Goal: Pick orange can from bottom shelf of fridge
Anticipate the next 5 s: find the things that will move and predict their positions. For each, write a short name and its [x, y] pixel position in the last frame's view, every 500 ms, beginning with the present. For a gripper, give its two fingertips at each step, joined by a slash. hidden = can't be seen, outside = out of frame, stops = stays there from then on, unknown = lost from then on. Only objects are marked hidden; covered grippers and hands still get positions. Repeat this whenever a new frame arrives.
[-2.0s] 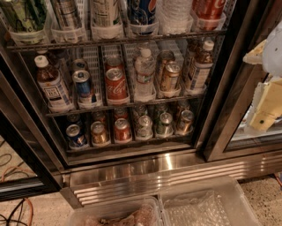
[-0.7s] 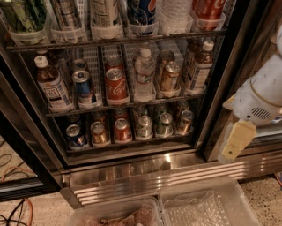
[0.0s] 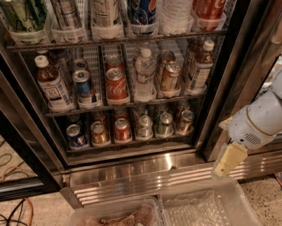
robot gripper: [214, 177]/[219, 124] [211, 177]/[216, 124] [201, 175]/[211, 129] [186, 170]/[205, 133] [176, 164]/[198, 130] [169, 159]/[193, 128] [163, 156]/[189, 128] [157, 155]/[186, 130] [153, 158]/[185, 134] [151, 156]/[186, 135] [150, 153]/[188, 134]

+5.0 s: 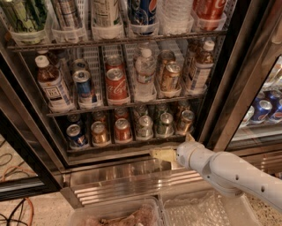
robot gripper: [150, 153]/[188, 134] [148, 151]/[187, 133] [144, 148]/[184, 135] [141, 147]/[182, 137] [141, 146]/[184, 138] [142, 146]/[187, 138] [144, 146]/[189, 139] [144, 144]/[185, 138] [151, 140]/[180, 137] [156, 139]/[182, 136] [161, 137]/[185, 135]

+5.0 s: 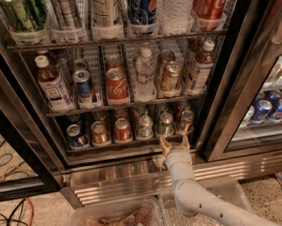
robot gripper: [161, 137]/[185, 135] [162, 135]/[186, 134] [164, 133]/[188, 132] [167, 131]/[190, 131] [169, 130]/[193, 130] [171, 127]/[193, 128] [173, 122]/[194, 124] [174, 119]/[195, 121] stops

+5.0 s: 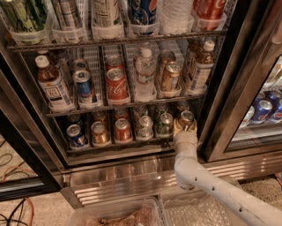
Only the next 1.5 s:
orange can: [185, 122] [188, 120] [190, 117] [192, 116]
robot gripper: [176, 118]/[195, 120] [178, 116]/[198, 117] [180, 113]/[202, 115] [182, 112]/[204, 113]

